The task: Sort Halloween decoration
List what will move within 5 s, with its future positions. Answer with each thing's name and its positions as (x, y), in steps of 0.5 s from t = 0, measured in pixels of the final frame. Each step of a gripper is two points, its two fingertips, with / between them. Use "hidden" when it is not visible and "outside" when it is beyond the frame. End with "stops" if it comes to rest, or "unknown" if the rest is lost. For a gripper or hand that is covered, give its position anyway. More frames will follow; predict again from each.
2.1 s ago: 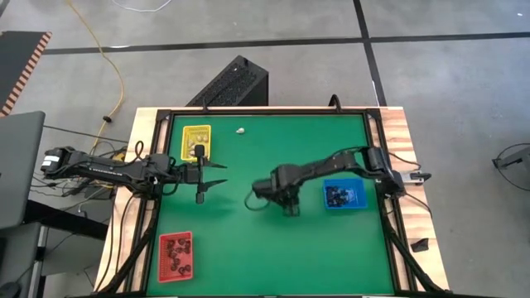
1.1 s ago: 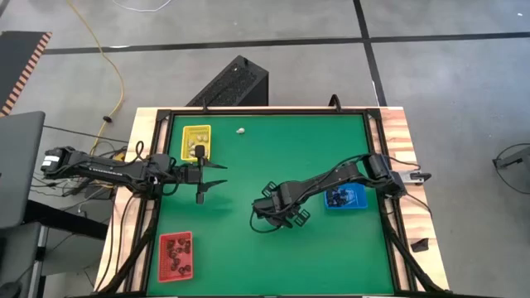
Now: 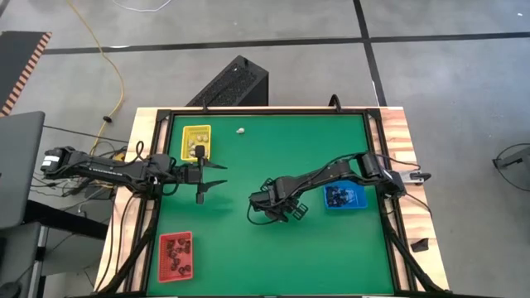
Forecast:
robot's left gripper: (227, 169)/(227, 180) (227, 169)/(227, 180) (227, 169)/(227, 180) (227, 169)/(227, 181) (227, 170)/(227, 181) (227, 170)/(227, 181) (227, 171)/(227, 182) (246, 184)/(245, 195) (263, 192)/(262, 201) stops
robot's right gripper: (288, 203)/(282, 198) (287, 200)/(281, 194) (286, 202)/(284, 194) (285, 200)/(285, 192) (287, 201)/(288, 193) (279, 201)/(279, 193) (262, 196)/(263, 188) (284, 178)/(286, 170) (285, 189)/(286, 180) stops

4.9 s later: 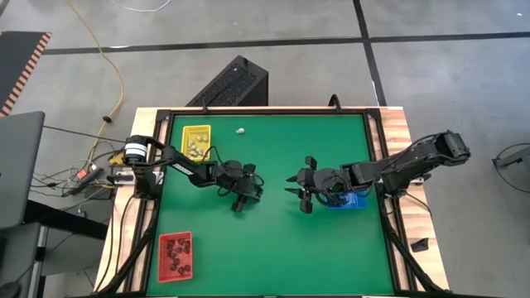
small black spider: (260, 194) (260, 194) (257, 195) (255, 195) (255, 195) hidden hidden hidden (258, 200) (276, 214) (276, 214)
robot's left gripper: (262, 191)/(260, 200) (260, 192)/(257, 200) (260, 193)/(260, 196) (259, 190)/(259, 193) (251, 186)/(255, 193) (258, 191)/(264, 199) (250, 192)/(256, 198) (251, 193)/(253, 196) (259, 197)/(261, 200) (277, 209)/(277, 213) (279, 214)/(275, 224)
robot's right gripper: (285, 189)/(287, 181) (285, 189)/(287, 181) (285, 189)/(287, 181) (285, 189)/(287, 181) (286, 193)/(287, 185) (288, 206)/(288, 197) (291, 213)/(291, 204) (291, 212)/(291, 203) (292, 212)/(292, 203) (302, 211)/(302, 202) (301, 211)/(301, 201)

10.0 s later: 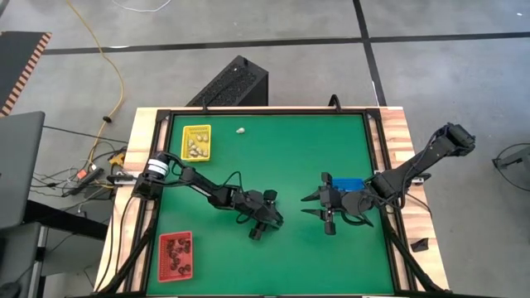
robot's left gripper: (282, 218)/(279, 228) (283, 219)/(280, 229) (284, 219)/(281, 229) (280, 221)/(277, 230) (280, 223)/(278, 228) (291, 216)/(289, 221) (293, 228)/(290, 236) (292, 214)/(295, 227) (290, 214)/(295, 226) (288, 214)/(293, 227) (288, 218)/(291, 226)

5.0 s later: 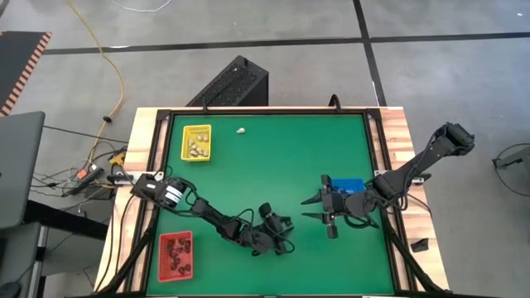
small black spider: (287, 222) (287, 222) (288, 215) (309, 194) hidden hidden hidden hidden hidden hidden hidden
robot's left gripper: (288, 218)/(291, 226) (289, 222)/(290, 226) (288, 215)/(290, 219) (306, 197)/(308, 202) (340, 186)/(341, 191) (346, 186)/(348, 195) (310, 164)/(310, 174) (246, 124)/(248, 132) (245, 126)/(246, 134) (242, 124)/(243, 131) (240, 127)/(242, 134)
robot's right gripper: (302, 214)/(301, 204) (302, 214)/(301, 204) (302, 215)/(301, 204) (315, 209)/(313, 198) (324, 192)/(322, 181) (325, 187)/(324, 175) (328, 195)/(325, 184) (315, 198)/(314, 187) (306, 189)/(306, 179) stops

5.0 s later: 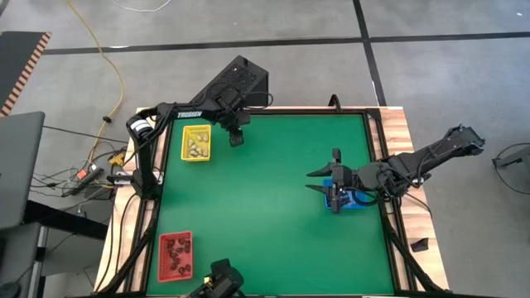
robot's left gripper: (240, 127)/(242, 134) (244, 125)/(246, 132) (242, 128)/(244, 135) (242, 128)/(245, 135) (244, 125)/(249, 131) (245, 118)/(250, 122) (246, 119)/(253, 124) (248, 124)/(254, 128) (247, 128)/(250, 130) (238, 126)/(241, 128) (198, 133)/(201, 136)

